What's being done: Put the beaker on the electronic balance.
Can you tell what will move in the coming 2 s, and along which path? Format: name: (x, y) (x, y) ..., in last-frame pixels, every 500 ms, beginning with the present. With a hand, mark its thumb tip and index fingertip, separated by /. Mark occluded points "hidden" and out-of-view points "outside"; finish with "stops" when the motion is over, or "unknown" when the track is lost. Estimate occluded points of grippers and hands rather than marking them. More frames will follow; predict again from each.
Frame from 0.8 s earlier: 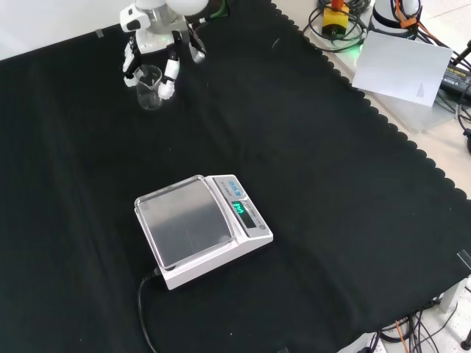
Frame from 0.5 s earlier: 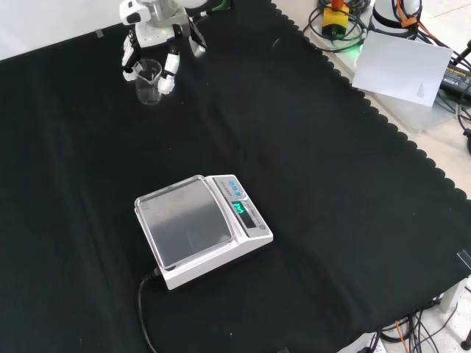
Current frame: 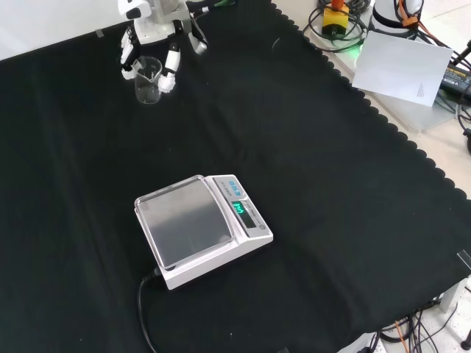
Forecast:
clear glass beaker: (147, 80) (155, 100) (167, 130) (173, 171) (178, 199)
white five-fingered robot hand: (165, 87)/(129, 75) (176, 105)/(136, 97) (190, 134)/(147, 130) (198, 174)/(153, 175) (202, 204)/(157, 210)

